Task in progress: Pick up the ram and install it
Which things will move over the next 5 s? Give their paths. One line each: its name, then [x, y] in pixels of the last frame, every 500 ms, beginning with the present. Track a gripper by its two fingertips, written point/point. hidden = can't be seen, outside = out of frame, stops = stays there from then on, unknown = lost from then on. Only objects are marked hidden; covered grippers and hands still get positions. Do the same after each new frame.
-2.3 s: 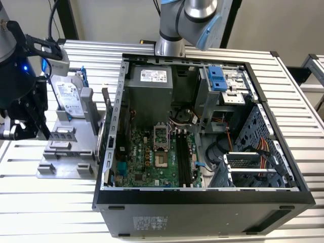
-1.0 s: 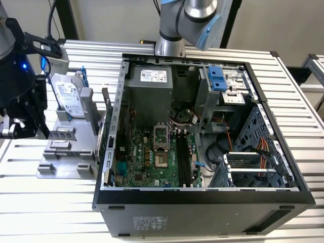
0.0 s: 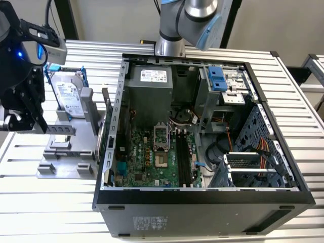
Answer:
RAM stick: [45, 129] [44, 127] [43, 125] [42, 123] [41, 120] [40, 118] [38, 115] [37, 113] [35, 111] [34, 109] [33, 108]
black robot gripper: [43, 133]/[45, 129] [42, 131]/[44, 127] [41, 128]/[43, 125] [40, 126]/[42, 122] [39, 123]/[41, 120] [37, 121]/[39, 117] [36, 118]/[38, 115] [35, 116]/[37, 112] [33, 114]/[35, 110] [32, 112]/[34, 109] [32, 111]/[34, 108]

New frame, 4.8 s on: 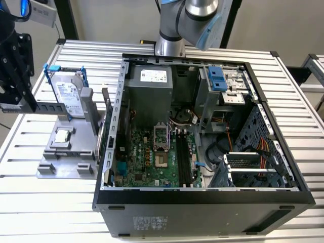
RAM stick: [33, 108] [33, 108] [33, 107] [34, 107] [37, 107] [39, 107] [41, 107] [42, 107] [42, 107] [44, 108] [46, 108]
black robot gripper: [32, 111]/[34, 108] [32, 111]/[34, 107] [32, 110]/[34, 107] [32, 110]/[34, 107] [35, 110]/[37, 107] [37, 110]/[39, 107] [39, 110]/[42, 107] [40, 110]/[43, 107] [41, 110]/[43, 107] [42, 111]/[44, 107] [44, 111]/[46, 107]

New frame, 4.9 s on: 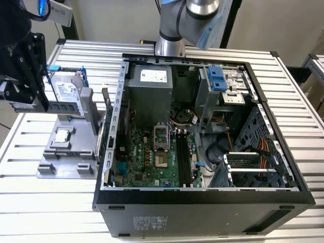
RAM stick: [46, 108] [47, 108] [49, 108] [51, 108] [53, 108] [54, 108] [55, 108] [56, 108] [58, 108] stops
black robot gripper: [44, 111]/[46, 107] [46, 111]/[48, 107] [48, 111]/[50, 107] [50, 111]/[52, 107] [52, 111]/[54, 107] [53, 111]/[55, 107] [54, 111]/[56, 107] [55, 111]/[57, 107] [57, 111]/[59, 107] stops

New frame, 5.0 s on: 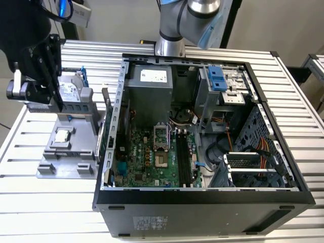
RAM stick: [59, 108] [60, 108] [61, 108] [62, 108] [64, 108] [66, 108] [67, 108] [69, 108] [69, 108] stops
black robot gripper: [58, 111]/[60, 107] [59, 111]/[61, 107] [60, 111]/[62, 107] [61, 111]/[63, 107] [63, 111]/[65, 107] [65, 111]/[67, 107] [66, 111]/[68, 107] [68, 111]/[70, 107] [68, 111]/[70, 107] stops

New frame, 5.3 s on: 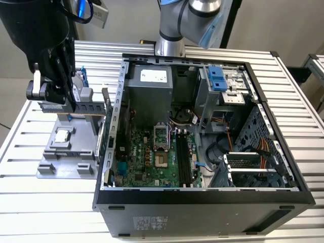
RAM stick: [72, 108] [73, 108] [74, 108] [75, 108] [76, 108] [78, 108] [79, 108] [81, 108] [83, 108] [84, 108] [86, 108]
black robot gripper: [71, 111]/[73, 107] [73, 111]/[75, 107] [74, 111]/[76, 107] [75, 111]/[77, 107] [76, 111]/[78, 107] [77, 111]/[79, 107] [78, 111]/[80, 107] [80, 111]/[82, 107] [82, 111]/[84, 107] [83, 111]/[85, 107] [85, 111]/[87, 107]

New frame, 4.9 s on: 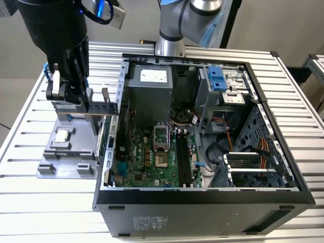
RAM stick: [86, 108] [87, 108] [88, 108] [89, 108] [89, 108] [90, 108] [92, 107] [94, 107] [97, 107] [100, 106] [101, 104]
black robot gripper: [85, 111]/[87, 107] [86, 111]/[88, 107] [88, 111]/[90, 107] [89, 111]/[91, 107] [89, 111]/[91, 107] [90, 111]/[92, 107] [92, 111]/[93, 107] [94, 111]/[95, 107] [97, 110]/[98, 107] [100, 109]/[101, 106] [101, 107]/[102, 104]

